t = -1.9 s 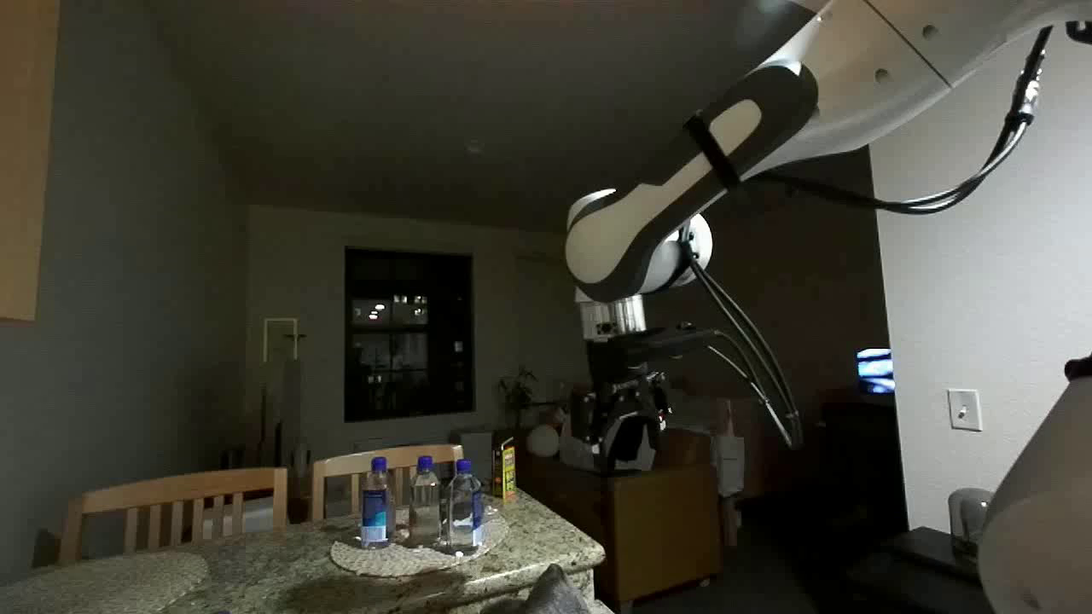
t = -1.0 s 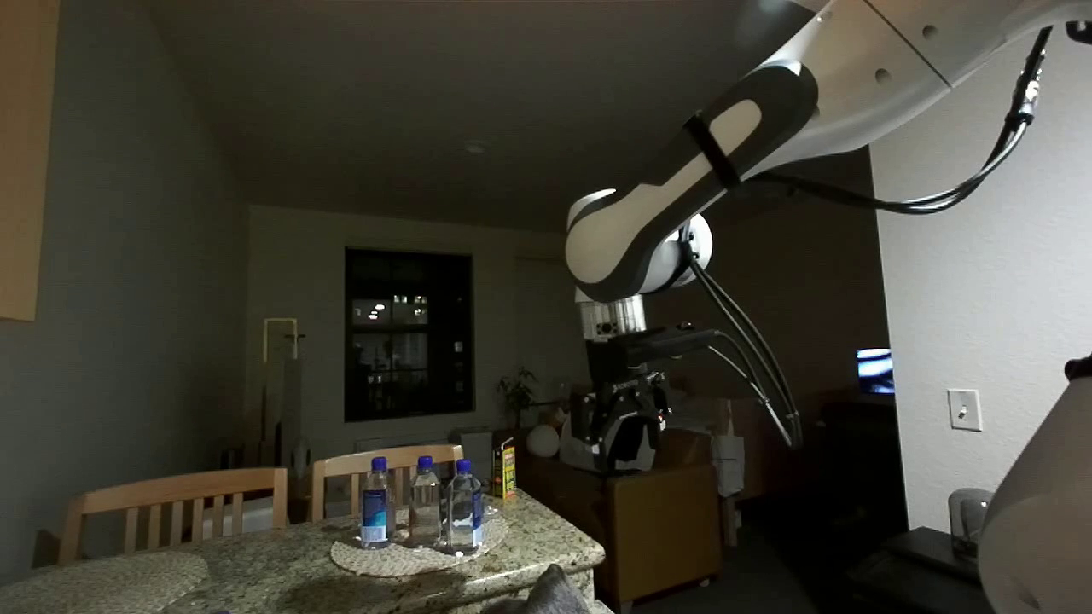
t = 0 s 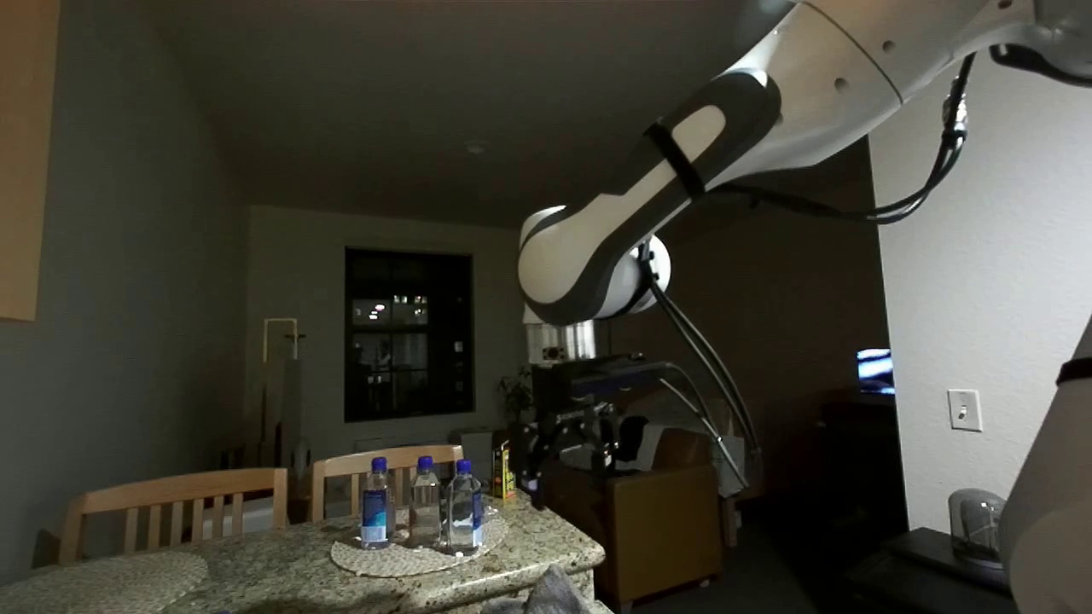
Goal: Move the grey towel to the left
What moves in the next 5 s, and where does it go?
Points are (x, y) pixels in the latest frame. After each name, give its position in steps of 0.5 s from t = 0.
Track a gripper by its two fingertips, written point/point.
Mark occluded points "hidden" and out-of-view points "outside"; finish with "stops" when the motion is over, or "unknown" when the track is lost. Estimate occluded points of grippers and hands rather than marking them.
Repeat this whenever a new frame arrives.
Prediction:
gripper: (597, 486)/(540, 507) (519, 537)/(457, 555) (531, 547)/(474, 564) (562, 549)/(506, 567) (582, 567)/(524, 583) (596, 590)/(536, 609) (580, 611)/outside outside outside (567, 595)/(520, 606) (580, 611)/outside

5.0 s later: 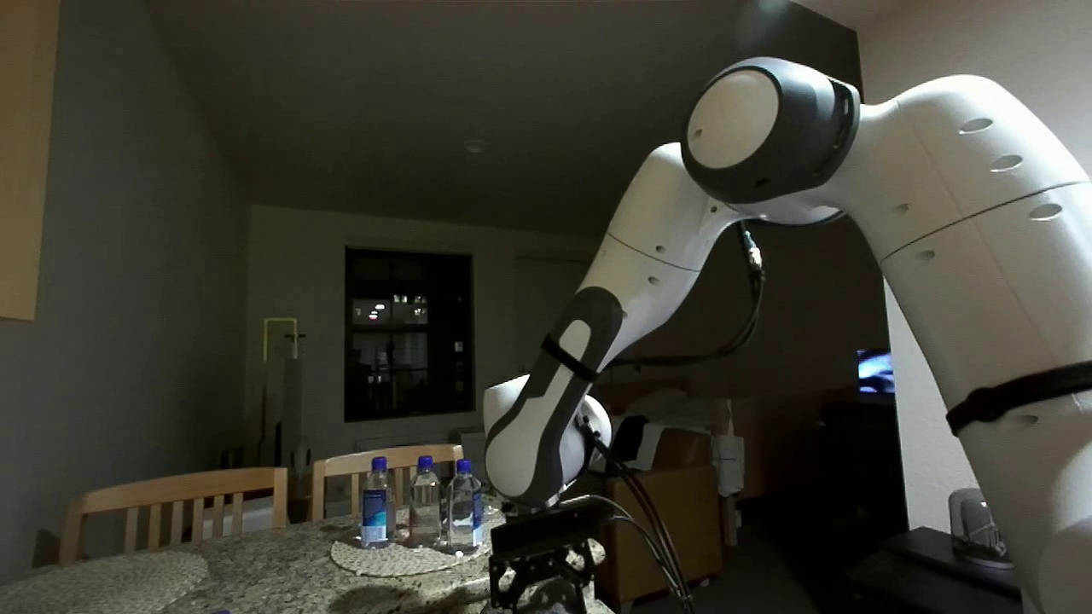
grey towel: (548, 600) (548, 602) (546, 601) (537, 597) (508, 584) (459, 571) (404, 571) (371, 584) (362, 601) hidden hidden
gripper: (580, 611)/outside outside outside (535, 608)/(528, 610) (505, 568)/(498, 570) (466, 526)/(458, 527) (409, 527)/(401, 528) (380, 560)/(370, 562) outside outside outside

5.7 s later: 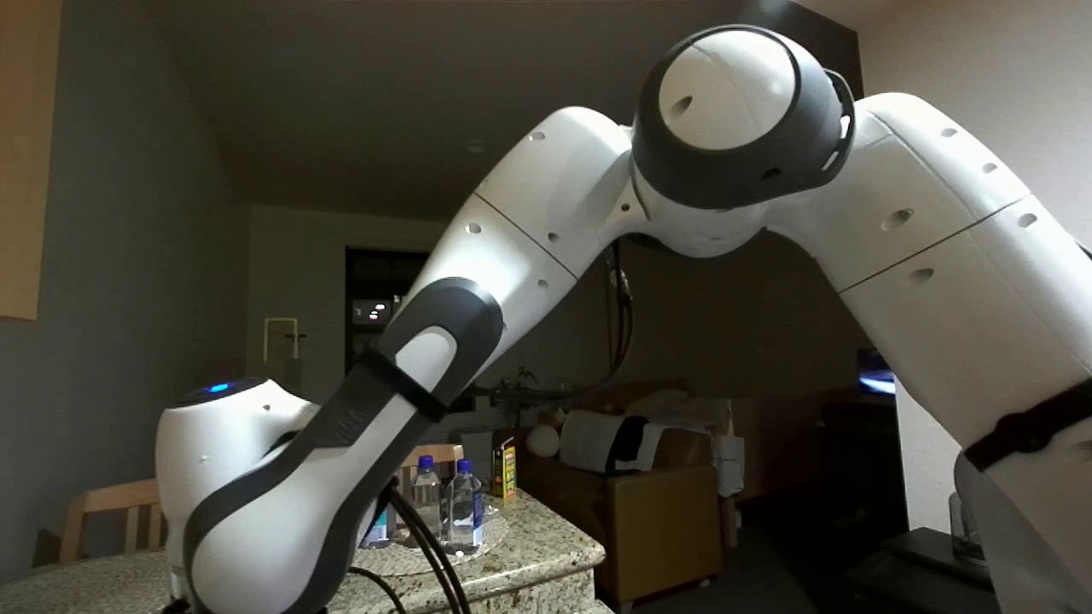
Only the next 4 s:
gripper: outside outside outside outside outside outside outside (340, 587)/outside (341, 558)/(236, 587)

